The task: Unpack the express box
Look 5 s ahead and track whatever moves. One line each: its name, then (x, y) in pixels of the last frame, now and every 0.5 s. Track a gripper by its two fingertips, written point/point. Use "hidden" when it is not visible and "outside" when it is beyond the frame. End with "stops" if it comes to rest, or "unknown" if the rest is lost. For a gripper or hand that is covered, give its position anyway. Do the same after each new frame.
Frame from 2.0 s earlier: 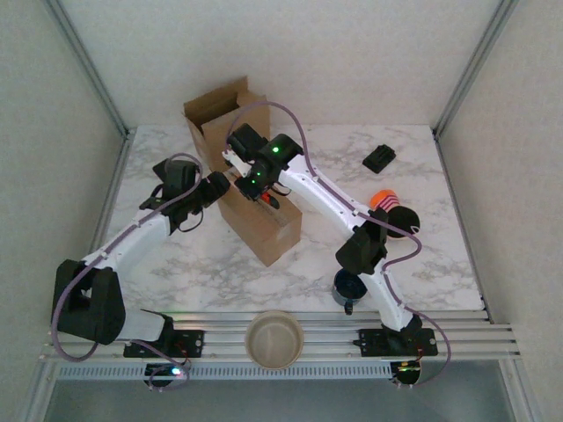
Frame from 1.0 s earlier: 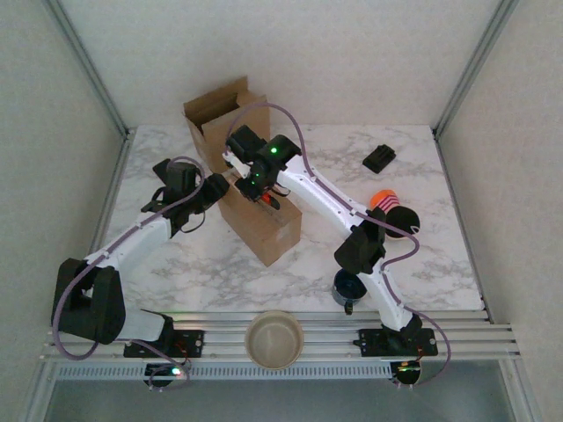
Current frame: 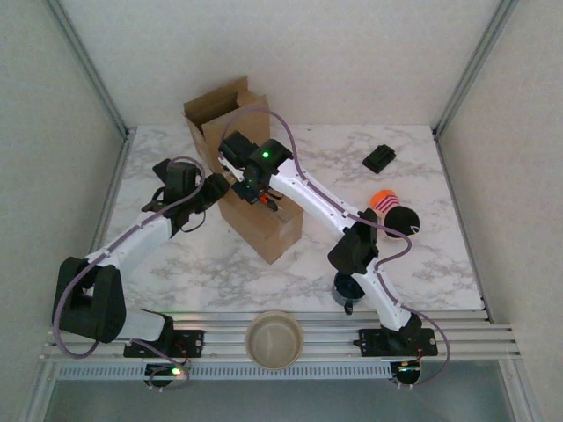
red and black utility knife: (258, 196) (258, 196) (258, 196) (259, 196) (259, 196) (261, 198) (264, 201) (277, 211) (293, 225) (309, 240) (329, 250)
robot's right gripper: (251, 193)/(255, 189) (251, 193)/(255, 190) (250, 194)/(254, 190) (251, 193)/(255, 189) (251, 193)/(255, 190) (251, 194)/(255, 191) (258, 199)/(262, 195) (270, 207)/(274, 204) (290, 227)/(294, 223) (299, 239)/(304, 236) (320, 255)/(326, 252)

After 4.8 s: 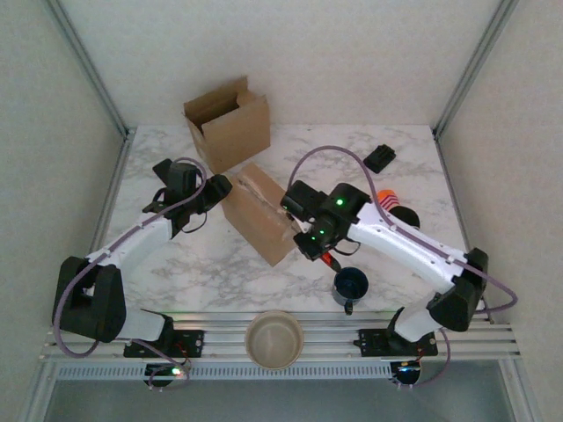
red and black utility knife: (320, 251) (343, 248) (328, 242) (311, 231) (316, 224) (325, 218) (329, 220) (333, 222) stops
robot's left gripper: (217, 194)/(227, 184) (212, 165)/(226, 154) (210, 172)/(212, 170) (211, 188)/(214, 186) (205, 195)/(215, 189) (175, 175)/(199, 161) (206, 190)/(233, 180) (207, 194)/(233, 181) (214, 195)/(239, 183) (218, 190)/(243, 177) (219, 190)/(244, 177)
robot's right gripper: (310, 250)/(315, 247) (334, 238)/(340, 236) (314, 242)/(320, 241) (307, 227)/(313, 227) (311, 221)/(316, 220) (322, 210)/(327, 210) (333, 214)/(339, 214) (334, 218)/(339, 218) (332, 217)/(337, 217) (329, 217)/(335, 217) (327, 218)/(333, 218)

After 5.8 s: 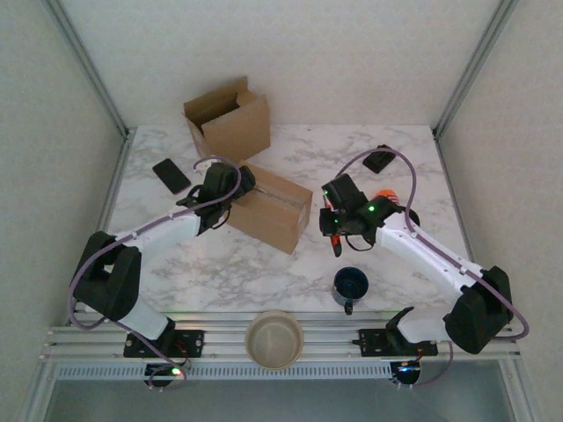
red and black utility knife: (333, 228) (330, 241) (318, 241) (318, 241) (318, 240) (317, 239) (315, 239) (314, 241) (312, 244) (309, 248) (305, 253)
robot's right gripper: (326, 223)/(331, 223) (320, 236)/(325, 237) (309, 235)/(312, 237) (310, 233)/(312, 235) (309, 234)/(311, 236) (308, 233)/(311, 235) (307, 232)/(310, 234) (306, 234)/(309, 236) (303, 237)/(305, 240) (300, 242)/(302, 245) (296, 247)/(298, 249)

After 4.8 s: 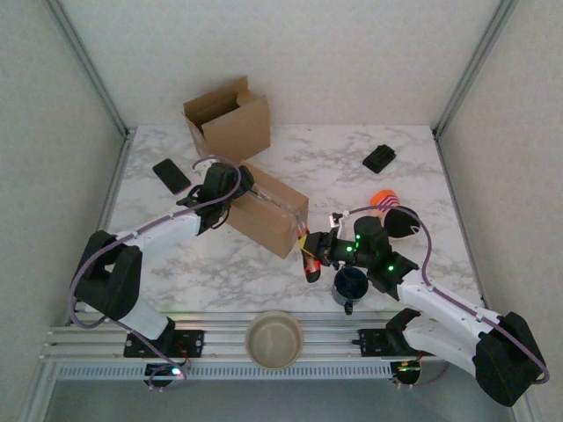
red and black utility knife: (307, 251) (303, 257) (299, 260) (295, 264) (294, 268) (293, 273) (296, 283) (342, 244) (321, 238) (317, 206) (317, 156)
robot's left gripper: (218, 189)/(243, 174) (217, 189)/(243, 174) (218, 189)/(243, 174) (218, 188)/(244, 174) (218, 188)/(244, 173) (219, 187)/(244, 173) (220, 186)/(245, 172) (220, 162)/(250, 151) (195, 183)/(203, 180) (207, 194)/(216, 191) (221, 217)/(238, 213)
robot's right gripper: (298, 245)/(299, 248) (293, 253)/(295, 255) (289, 256)/(291, 258) (286, 258)/(288, 261) (283, 263)/(285, 265) (282, 269)/(284, 271) (286, 277)/(289, 279) (334, 237)/(339, 238) (316, 234)/(320, 236) (311, 201)/(316, 202) (311, 158)/(315, 158)

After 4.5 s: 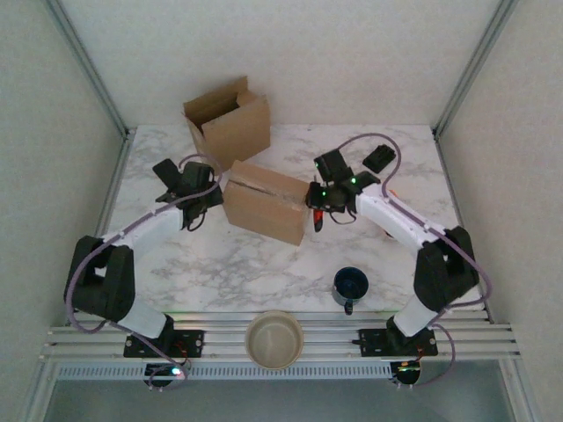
taped cardboard box: (267, 202) (273, 200) (273, 207) (273, 207) (272, 208) (270, 209) (270, 209) (270, 209) (264, 208) (257, 207) (252, 206)
red and black utility knife: (317, 206) (317, 156) (340, 176) (325, 207) (307, 189) (289, 172) (334, 185) (330, 212) (323, 207) (319, 195) (317, 191)
robot's left gripper: (207, 194)/(216, 191) (221, 217)/(237, 213) (201, 213)/(225, 207) (206, 195)/(224, 191) (228, 223)/(245, 221) (237, 236)/(261, 232) (185, 211)/(213, 200) (195, 182)/(219, 174) (185, 190)/(210, 181) (175, 187)/(203, 176) (180, 184)/(211, 173)
robot's right gripper: (311, 202)/(316, 203) (311, 158)/(315, 158) (337, 177)/(341, 176) (322, 205)/(327, 204) (291, 167)/(296, 166) (277, 170)/(282, 169) (334, 173)/(339, 172) (329, 217)/(334, 217) (312, 199)/(317, 198) (307, 201)/(312, 200) (309, 179)/(314, 179)

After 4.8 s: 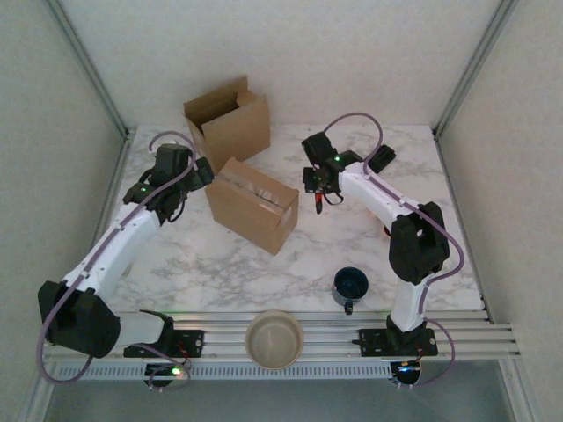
red and black utility knife: (317, 187) (318, 196) (318, 203) (317, 206) (317, 208) (319, 224) (318, 234) (311, 233) stops
robot's left gripper: (170, 179)/(202, 167) (196, 194)/(224, 186) (203, 187)/(229, 177) (206, 179)/(231, 167) (211, 180)/(236, 168) stops
robot's right gripper: (313, 185)/(318, 186) (312, 195)/(317, 196) (315, 201)/(320, 201) (315, 203)/(320, 204) (312, 207)/(317, 207) (313, 219)/(317, 220) (307, 231)/(310, 232) (300, 226)/(303, 228) stops

